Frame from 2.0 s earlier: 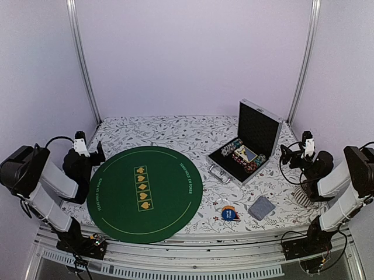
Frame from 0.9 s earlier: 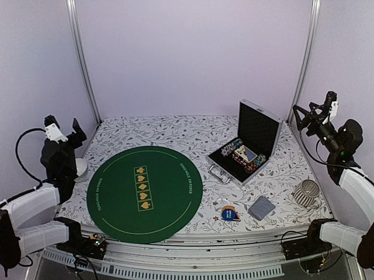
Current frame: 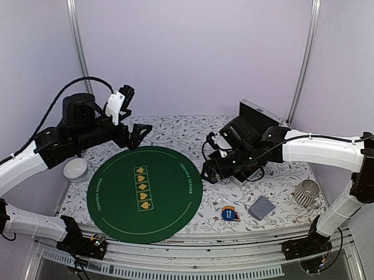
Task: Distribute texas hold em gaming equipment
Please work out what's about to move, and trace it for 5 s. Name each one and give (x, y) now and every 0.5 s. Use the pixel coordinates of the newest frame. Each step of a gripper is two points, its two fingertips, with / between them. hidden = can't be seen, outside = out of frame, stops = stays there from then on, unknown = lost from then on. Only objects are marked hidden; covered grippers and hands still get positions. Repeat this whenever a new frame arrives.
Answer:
clear round dealer button: (221, 205) (221, 205) (221, 205) (221, 205) (221, 205) (219, 204) (191, 183) (182, 181) (180, 179) stops
robot's left gripper: (131, 112)/(151, 128) (127, 136)/(146, 151) (131, 147)/(150, 162) (128, 145)/(147, 159) (125, 144)/(145, 156) stops
robot's right gripper: (203, 176)/(224, 168) (209, 200)/(231, 191) (210, 207)/(232, 198) (214, 210)/(232, 201) (215, 209)/(229, 202) (214, 206)/(227, 199) (186, 179)/(199, 172) (177, 182)/(188, 175) (172, 182)/(187, 172) (187, 173)/(208, 161) (219, 221)/(237, 212)

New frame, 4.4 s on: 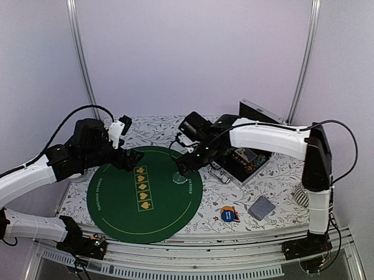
blue small blind button: (228, 216) hidden hidden hidden hidden hidden hidden hidden (181, 159) (160, 145) (154, 146)
robot's left gripper: (124, 142)/(143, 154) (124, 143)/(143, 155) (125, 143)/(144, 155) (125, 143)/(144, 155) (125, 143)/(144, 155) (125, 143)/(144, 155) (125, 143)/(144, 155) (125, 143)/(144, 155) (137, 143)/(148, 150) (149, 145)/(156, 146) (153, 146)/(153, 146)
robot's right gripper: (181, 174)/(201, 162) (219, 218)/(237, 209) (220, 224)/(234, 217) (223, 224)/(239, 216) (221, 221)/(236, 212) (223, 219)/(234, 212) (224, 220)/(234, 214) (224, 218)/(234, 212) (185, 174)/(194, 166) (157, 153)/(165, 142) (154, 156)/(161, 145)

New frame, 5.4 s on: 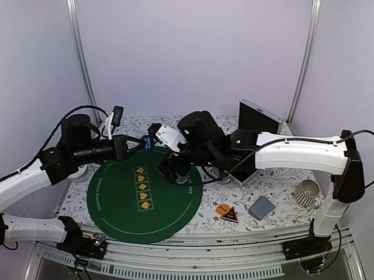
blue small blind button: (147, 143) (118, 148) (121, 158) (124, 158) stops
orange big blind button: (223, 209) (223, 209) (223, 209) (223, 209) (223, 209) (223, 209) (223, 209) (223, 209) hidden hidden (191, 184)
robot's left gripper: (143, 142)/(144, 142) (117, 147)/(117, 147) (119, 158)/(119, 158) (123, 157)/(123, 157) (117, 162)/(124, 157) (107, 146)/(119, 139) (112, 145)/(125, 139) (112, 146)/(125, 140) (110, 144)/(123, 138) (109, 143)/(123, 138) (126, 144)/(137, 142)
robot's right gripper: (157, 166)/(173, 142) (191, 174)/(212, 157) (200, 183)/(222, 169) (201, 185)/(224, 172) (203, 183)/(227, 171) (213, 202)/(234, 191) (211, 216)/(227, 204) (216, 214)/(227, 205) (218, 215)/(229, 206) (220, 213)/(229, 207) (200, 194)/(209, 186)

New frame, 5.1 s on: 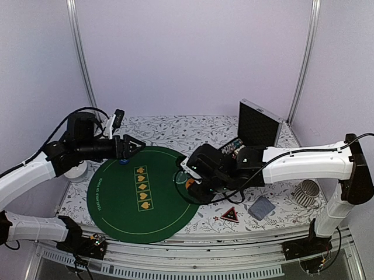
orange big blind button: (191, 184) (169, 173) (161, 175) (143, 187) (123, 206) (115, 215) stops
robot's left gripper: (136, 147)/(145, 146) (158, 175)/(163, 176) (163, 176)/(164, 176) (135, 204)/(135, 203) (119, 212)/(119, 211) (116, 215)/(116, 214) (95, 207)/(110, 190) (84, 157)/(102, 147) (86, 130)/(107, 126) (86, 140)/(107, 137) (88, 139)/(108, 137)
robot's right gripper: (191, 192)/(200, 183) (168, 181)/(177, 170) (162, 182)/(170, 169) (170, 191)/(189, 167) (177, 198)/(196, 175) (179, 196)/(199, 173) (180, 196)/(199, 173) (194, 173)/(217, 158) (234, 170)/(258, 164) (223, 149)/(238, 141) (223, 153)/(232, 145)

